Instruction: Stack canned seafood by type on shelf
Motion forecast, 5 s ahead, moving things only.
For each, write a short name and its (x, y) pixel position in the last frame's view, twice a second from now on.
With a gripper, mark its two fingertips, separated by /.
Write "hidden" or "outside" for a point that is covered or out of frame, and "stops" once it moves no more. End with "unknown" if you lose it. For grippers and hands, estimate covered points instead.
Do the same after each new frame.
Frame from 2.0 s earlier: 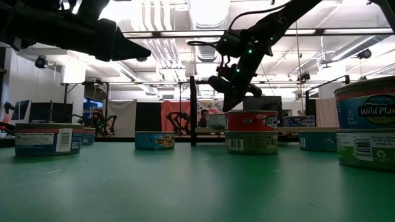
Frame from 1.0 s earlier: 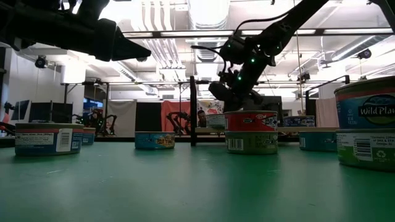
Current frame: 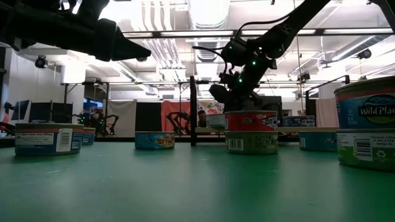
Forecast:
robot's right gripper: (225, 117)/(225, 117) (224, 116)/(224, 116) (223, 116)/(223, 116) (223, 117)/(223, 117) (222, 116)/(222, 116) (222, 115)/(222, 115) (223, 116)/(223, 116) (222, 122)/(222, 122) (220, 117)/(220, 117) (226, 102)/(226, 102) (226, 107)/(226, 107)

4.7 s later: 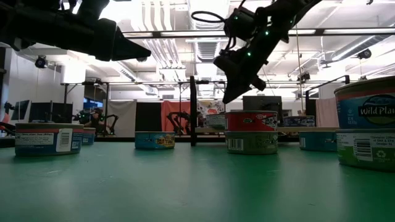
robot's right gripper: (226, 103)/(226, 103) (227, 111)/(227, 111) (228, 112)/(228, 112) (230, 114)/(230, 114) (230, 114)/(230, 114) (227, 111)/(227, 111) (221, 108)/(221, 108) (220, 108)/(220, 108) (220, 111)/(220, 111) (218, 115)/(218, 115) (217, 114)/(217, 114)

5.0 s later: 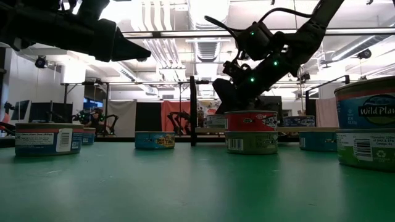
robot's left gripper: (146, 53)/(150, 54) (146, 53)/(150, 54) (151, 46)/(154, 44) (144, 65)/(144, 58) (92, 91)/(88, 82) (82, 106)/(78, 107) (148, 85)/(146, 88) (203, 50)/(206, 51) (231, 50)/(231, 54) (243, 83)/(244, 87) (258, 52)/(260, 52)
robot's right gripper: (217, 114)/(217, 114) (225, 94)/(225, 94) (277, 82)/(277, 82) (291, 82)/(291, 82) (281, 67)/(281, 67) (291, 62)/(291, 62) (291, 68)/(291, 68) (291, 77)/(291, 77) (287, 54)/(287, 54) (291, 28)/(291, 28) (350, 15)/(349, 18)

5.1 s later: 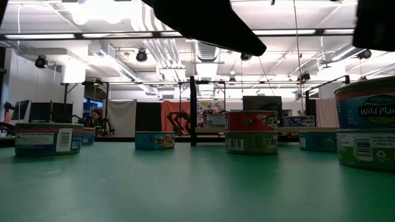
blue Wild Planet salmon can: (384, 104) (384, 104) (384, 104) (384, 104) (384, 104) (384, 104) (384, 104) (382, 104) (360, 105) (336, 107) (317, 109)
green Bumble Bee tuna can: (385, 150) (385, 150) (385, 150) (385, 150) (385, 150) (385, 150) (385, 150) (384, 150) (362, 150) hidden hidden
teal Trader Joe's skipjack tuna can: hidden hidden hidden hidden hidden hidden hidden hidden (393, 159) (361, 157) (329, 154)
robot's left gripper: (260, 49)/(261, 48) (256, 36)/(255, 32) (226, 56)/(225, 57) (215, 32)/(211, 30) (191, 5)/outside outside outside outside outside outside (222, 11)/(225, 2)
robot's right gripper: (369, 15)/(368, 20) outside outside outside outside outside outside outside outside (353, 128)/(353, 128) outside

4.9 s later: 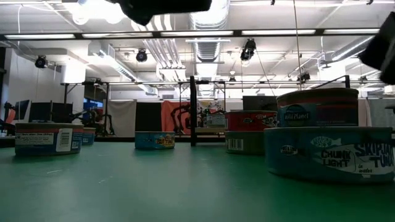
teal Trader Joe's skipjack tuna can: (329, 154) (329, 154) (329, 154) (329, 154) (329, 154) (329, 154) (328, 154) (328, 154) (326, 152) (323, 147) (323, 144)
robot's left gripper: (210, 1)/outside (253, 63)/(256, 63) (273, 81)/(276, 82) (277, 101)/(280, 102) (267, 118)/(269, 120) (255, 134)/(257, 137) (258, 116)/(259, 118) (289, 102)/(290, 103) (277, 132)/(277, 132) (273, 135)/(273, 135) (273, 132)/(273, 132)
robot's right gripper: outside outside outside outside (394, 111)/outside (372, 123)/(394, 162) (367, 127)/(390, 167) (367, 125)/(390, 166) (350, 112)/(372, 158) (333, 113)/(355, 155) (313, 129)/(335, 170)

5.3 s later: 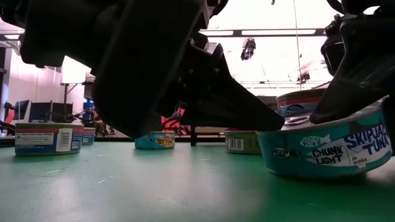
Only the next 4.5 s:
teal Trader Joe's skipjack tuna can: (325, 142) (327, 124) (309, 74) (291, 24) (272, 5) (253, 7) (241, 4) (237, 1) stops
robot's left gripper: (275, 130)/(275, 130) (272, 107)/(274, 107) (251, 59)/(256, 55) (227, 6)/outside outside (210, 5)/outside outside outside outside outside
robot's right gripper: (317, 128)/(334, 162) (327, 110)/(335, 130) (349, 53)/(350, 82) outside/(301, 19) (255, 9)/(256, 19) (253, 3)/(252, 11) outside outside outside outside

